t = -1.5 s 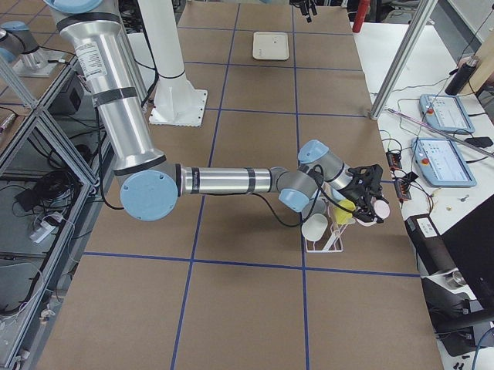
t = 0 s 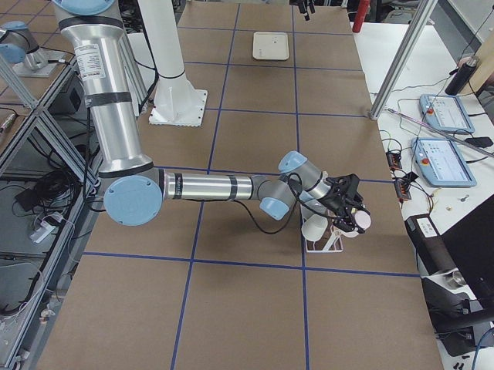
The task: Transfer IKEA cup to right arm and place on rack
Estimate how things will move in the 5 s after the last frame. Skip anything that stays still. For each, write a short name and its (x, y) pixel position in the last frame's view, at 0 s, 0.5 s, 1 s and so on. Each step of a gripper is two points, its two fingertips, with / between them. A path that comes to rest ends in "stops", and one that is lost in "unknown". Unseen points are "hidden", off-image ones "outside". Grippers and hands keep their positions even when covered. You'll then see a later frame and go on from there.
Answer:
robot's left gripper: (313, 13)/(308, 20) (313, 13)/(308, 20) (314, 13)/(309, 20) (319, 2)/(312, 11) outside outside outside outside outside outside outside
robot's right gripper: (368, 216)/(363, 232) (365, 215)/(360, 231) (362, 208)/(357, 230) (352, 197)/(353, 219) (332, 207)/(338, 233) (304, 220)/(313, 247) (288, 214)/(298, 240) (284, 210)/(294, 236) (280, 211)/(288, 237) (276, 213)/(284, 239) (274, 214)/(283, 238)

